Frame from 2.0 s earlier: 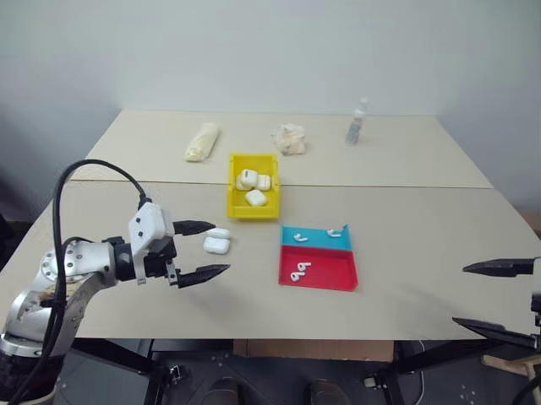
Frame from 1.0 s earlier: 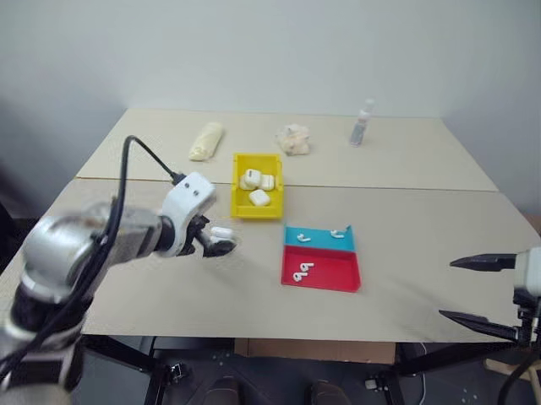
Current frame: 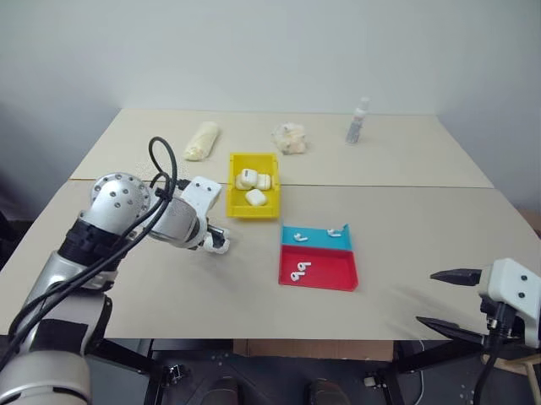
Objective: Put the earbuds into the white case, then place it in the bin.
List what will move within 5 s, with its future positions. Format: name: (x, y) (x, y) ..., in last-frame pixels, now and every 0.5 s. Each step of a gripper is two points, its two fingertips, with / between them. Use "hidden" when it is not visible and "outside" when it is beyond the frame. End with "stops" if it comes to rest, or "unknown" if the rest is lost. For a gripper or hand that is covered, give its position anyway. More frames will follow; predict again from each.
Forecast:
white earbud charging case: (217, 241) (217, 241) (217, 241) hidden hidden (225, 235) (243, 211) (264, 217) (238, 256) (239, 269) (232, 275)
left gripper: (198, 241)/(227, 243) (200, 246)/(234, 249) (201, 246)/(234, 249) (205, 246)/(238, 248) (204, 245)/(235, 248) (210, 238)/(236, 244) (229, 212)/(253, 225) (255, 212)/(281, 231) (232, 249)/(252, 273) (232, 258)/(252, 284) (225, 264)/(245, 290)
right gripper: (429, 277)/(415, 317) (428, 278)/(413, 317) (427, 283)/(411, 323) (427, 284)/(411, 324) (427, 284)/(411, 323) (428, 278)/(412, 317) (424, 256)/(411, 299) (382, 243)/(381, 292) (325, 251)/(324, 289) (299, 257)/(298, 286) (296, 262)/(296, 283)

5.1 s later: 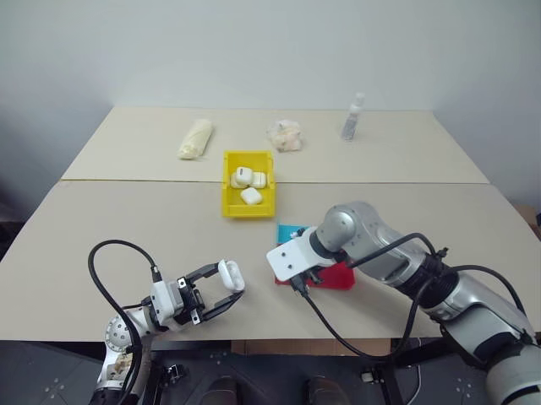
white earbud charging case: (231, 276) (232, 276) (233, 276) (235, 275) (235, 275) (235, 274) (234, 276) (233, 278) (234, 279) (234, 279) (238, 264)
left gripper: (223, 265)/(243, 291) (225, 265)/(245, 291) (226, 265)/(246, 291) (228, 264)/(248, 289) (229, 264)/(247, 289) (229, 264)/(246, 289) (229, 265)/(246, 291) (227, 267)/(245, 293) (228, 268)/(245, 293) (228, 268)/(245, 294) (230, 254)/(250, 279)
right gripper: (295, 263)/(296, 283) (295, 266)/(296, 281) (294, 269)/(295, 279) (294, 272)/(295, 278) (296, 266)/(297, 277) (298, 260)/(299, 276) (299, 257)/(300, 275) (297, 258)/(299, 274) (297, 260)/(298, 272) (297, 262)/(298, 269) (299, 248)/(301, 255)

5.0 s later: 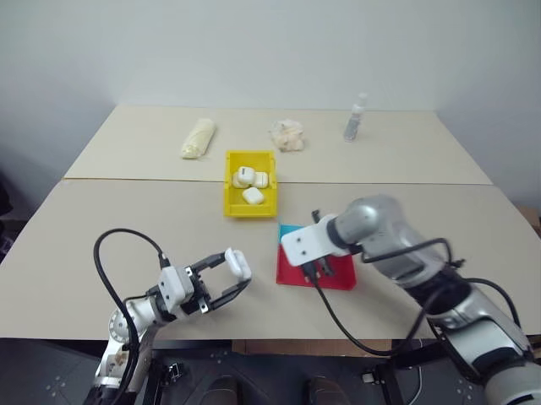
white earbud charging case: (238, 264) (276, 219) (285, 220) (281, 230) (281, 231) (281, 233) (283, 235) (277, 240) (257, 257) (255, 268) (256, 269)
white earbud: hidden (363, 165) (321, 185) (290, 204) (285, 213) (285, 215) (286, 219) (283, 230) (261, 249) (257, 259) (257, 259)
left gripper: (230, 254)/(250, 279) (269, 213)/(293, 241) (277, 210)/(300, 249) (274, 218)/(296, 258) (274, 218)/(296, 259) (275, 221)/(296, 261) (276, 223)/(298, 263) (270, 227)/(290, 266) (251, 245)/(268, 278) (248, 256)/(265, 288) (249, 258)/(267, 288)
right gripper: (299, 248)/(301, 255) (366, 158)/(357, 170) (324, 177)/(314, 194) (291, 195)/(283, 213) (287, 204)/(280, 222) (287, 206)/(280, 224) (287, 210)/(281, 228) (299, 202)/(292, 223) (335, 177)/(327, 198) (334, 205)/(330, 223) (327, 219)/(326, 236)

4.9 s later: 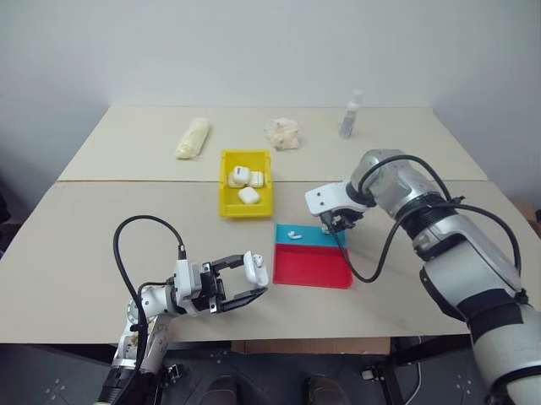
white earbud charging case: (256, 269) (254, 267) (254, 266) (254, 266) (254, 266) (254, 266) (266, 237) (278, 209) (283, 207) (283, 210) (283, 212)
white earbud: (258, 260) (256, 257) (255, 256) (255, 256) (255, 256) (255, 256) (269, 229) (283, 201) (288, 199) (289, 201) (289, 203)
white earbud: (329, 231) hidden hidden hidden hidden (322, 230) (328, 203) (334, 177) (312, 197) (300, 206) (291, 219)
left gripper: (249, 258)/(267, 289) (248, 256)/(265, 286) (247, 254)/(265, 284) (247, 254)/(265, 284) (247, 254)/(265, 284) (247, 254)/(265, 284) (258, 228)/(280, 258) (270, 203)/(295, 232) (275, 202)/(299, 233) (276, 204)/(300, 236) (277, 206)/(300, 238)
right gripper: (327, 218)/(326, 235) (325, 223)/(325, 237) (323, 224)/(324, 235) (322, 225)/(323, 235) (321, 226)/(322, 234) (320, 227)/(321, 234) (328, 201)/(323, 210) (337, 175)/(325, 186) (316, 194)/(303, 206) (304, 202)/(292, 215) (296, 208)/(287, 230)

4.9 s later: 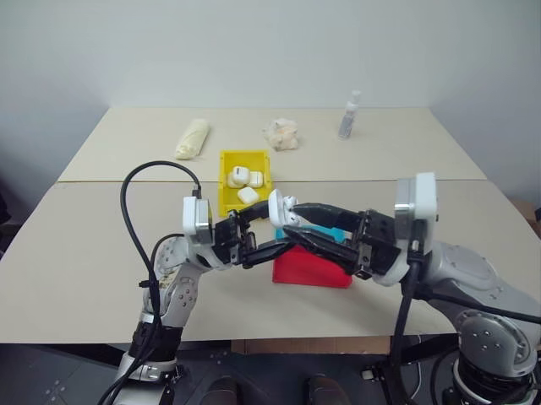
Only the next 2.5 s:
white earbud charging case: (283, 212) (284, 214) (311, 219) (315, 222) (287, 168) hidden
left gripper: (276, 206)/(300, 238) (277, 208)/(300, 239) (303, 210)/(324, 241) (308, 210)/(322, 245) (275, 161)/(299, 181) (248, 139)/(282, 154)
right gripper: (292, 208)/(283, 228) (314, 208)/(302, 237) (278, 209)/(279, 213) (289, 224)/(288, 228) (319, 189)/(318, 193) (326, 190)/(325, 195)

